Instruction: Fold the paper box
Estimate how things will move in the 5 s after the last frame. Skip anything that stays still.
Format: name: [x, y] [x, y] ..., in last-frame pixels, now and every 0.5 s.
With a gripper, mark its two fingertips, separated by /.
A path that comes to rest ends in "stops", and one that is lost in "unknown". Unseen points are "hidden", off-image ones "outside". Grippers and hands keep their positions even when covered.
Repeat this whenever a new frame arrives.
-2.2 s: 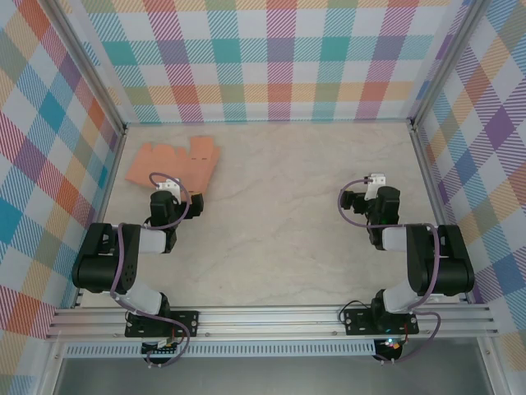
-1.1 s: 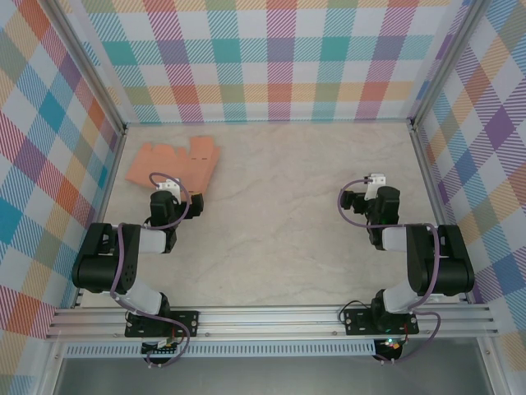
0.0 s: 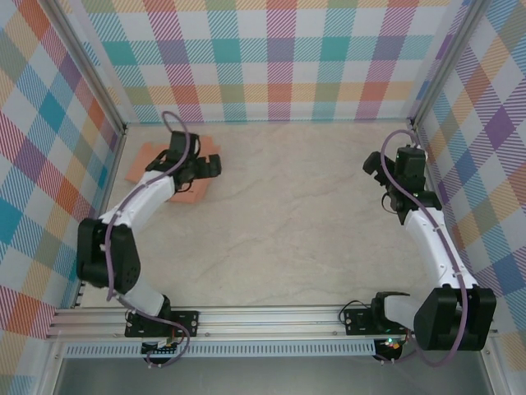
salmon paper box: [177, 169] [175, 169] [188, 171] [221, 180] [249, 194] [249, 194] [243, 201] [267, 219] [289, 232] [301, 233] [307, 233]
robot's left gripper: [184, 167]/[213, 164] [190, 177]/[211, 183] [217, 176]/[217, 176] [257, 172]/[266, 167] [246, 171]/[261, 160] [196, 189]/[217, 176] [184, 171]/[209, 161] [210, 161]/[231, 169] [250, 195]/[259, 205] [258, 198]/[270, 211] [250, 172]/[269, 181]
robot's right gripper: [374, 160]/[399, 177] [369, 171]/[393, 190] [362, 176]/[385, 195] [323, 186]/[348, 198] [310, 177]/[329, 180] [281, 190]/[291, 194] [273, 190]/[273, 190] [290, 194]/[290, 194] [303, 200]/[303, 200] [309, 197]/[309, 197] [313, 201]/[313, 201]

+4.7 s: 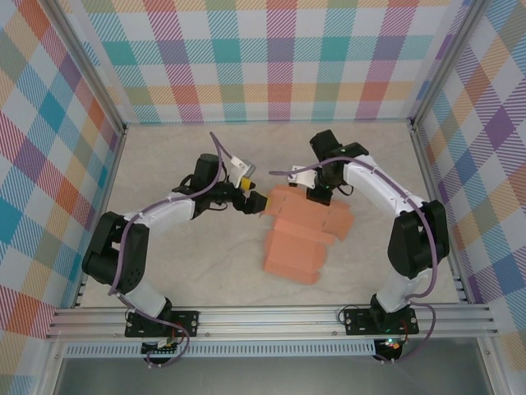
salmon paper box: [303, 233] [310, 233] [309, 227] [304, 222] [298, 215] stops
robot's left gripper: [256, 187]/[270, 200] [254, 171]/[272, 178] [263, 182]/[279, 192] [264, 188]/[279, 201] [240, 188]/[257, 199] [221, 194]/[243, 201] [238, 201]/[258, 213] [253, 208]/[266, 220] [256, 213]/[268, 226] [238, 206]/[253, 218] [237, 198]/[253, 208]
robot's right gripper: [310, 197]/[310, 196] [309, 195]/[309, 195] [301, 188]/[301, 188] [296, 188]/[296, 187] [289, 183]/[289, 183] [285, 182]/[285, 182] [285, 189]/[285, 188] stops

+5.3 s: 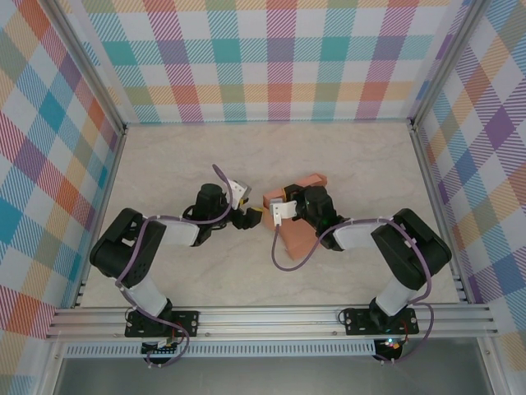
salmon paper box: [298, 213] [298, 215] [298, 216] [297, 217] [296, 218] [293, 221] [290, 224] [292, 226] [289, 226] [287, 218] [288, 215]
robot's left gripper: [249, 200]/[263, 211] [251, 209]/[265, 221] [252, 210]/[266, 225] [253, 209]/[268, 227] [249, 205]/[265, 222] [255, 208]/[270, 222] [255, 216]/[268, 227] [248, 212]/[264, 228] [242, 217]/[260, 236] [218, 210]/[241, 223] [234, 204]/[250, 216]
robot's right gripper: [284, 189]/[284, 189] [285, 191]/[285, 191] [286, 193]/[286, 192] [284, 195]/[284, 194] [283, 195]/[283, 195] [281, 197]/[281, 197] [278, 199]/[278, 198] [278, 200]/[278, 200] [279, 199]/[279, 198] [275, 188]/[275, 188] [278, 190]/[278, 189]

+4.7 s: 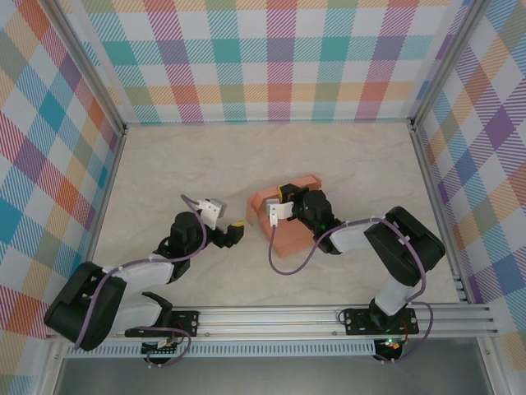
salmon paper box: [288, 213] [288, 216] [289, 216] [288, 216] [288, 216] [287, 216] [284, 217] [278, 219] [280, 218] [281, 216] [275, 221]
robot's left gripper: [221, 210]/[242, 222] [242, 206]/[255, 218] [249, 211]/[260, 221] [247, 211]/[257, 219] [246, 210]/[256, 217] [246, 209]/[256, 216] [243, 204]/[255, 210] [246, 200]/[256, 204] [255, 201]/[262, 205] [258, 200]/[264, 203] [262, 200]/[267, 203]

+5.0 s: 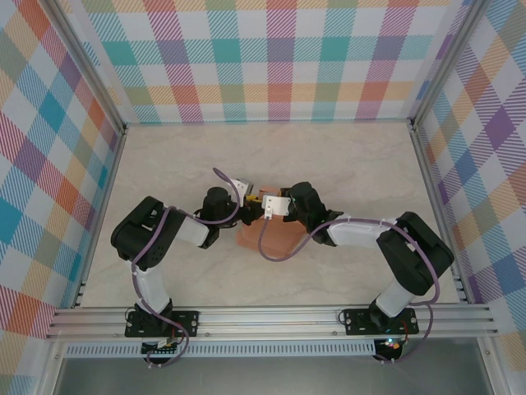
salmon paper box: [275, 221] [272, 223] [269, 226] [267, 225] [265, 211] [263, 197] [264, 197] [264, 195] [263, 191] stops
robot's left gripper: [262, 200]/[267, 203] [262, 200]/[267, 202] [263, 201]/[265, 201] [265, 199]/[267, 200] [261, 196]/[262, 196] [248, 176]/[249, 176] [258, 174]/[258, 175] [257, 171]/[258, 171] stops
robot's right gripper: [279, 195]/[280, 193] [278, 198]/[278, 196] [270, 204]/[272, 200] [278, 211]/[280, 204] [338, 174]/[349, 169] [324, 196]/[331, 190] [314, 196]/[320, 188] [306, 206]/[312, 196] [296, 195]/[307, 182] [292, 181]/[304, 171] [285, 178]/[298, 171]

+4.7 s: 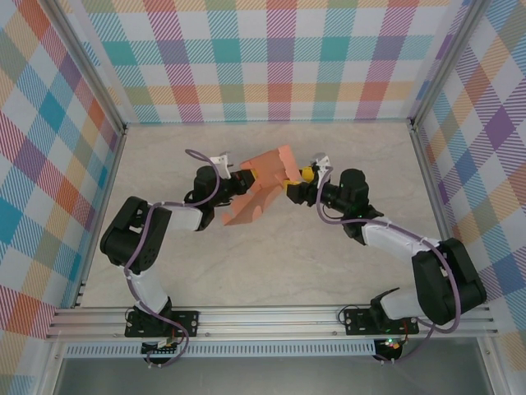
salmon paper box: [262, 184] [262, 189] [263, 194] [262, 199] [260, 207] [257, 216] [257, 218] [257, 220] [256, 222] [261, 222] [265, 222]
robot's left gripper: [254, 173]/[255, 173] [251, 172]/[252, 172] [248, 172]/[249, 172] [252, 179]/[253, 180] [258, 180]/[259, 181] [259, 185]/[260, 186] [261, 188]/[261, 189] [263, 191]/[263, 192] [266, 195]/[267, 196] stops
robot's right gripper: [285, 181]/[297, 172] [286, 180]/[299, 173] [299, 190]/[312, 179] [317, 154]/[330, 142] [311, 190]/[320, 177] [302, 207]/[306, 192] [301, 214]/[302, 197] [303, 222]/[303, 203] [296, 223]/[295, 203] [295, 226]/[292, 205] [296, 219]/[296, 196]

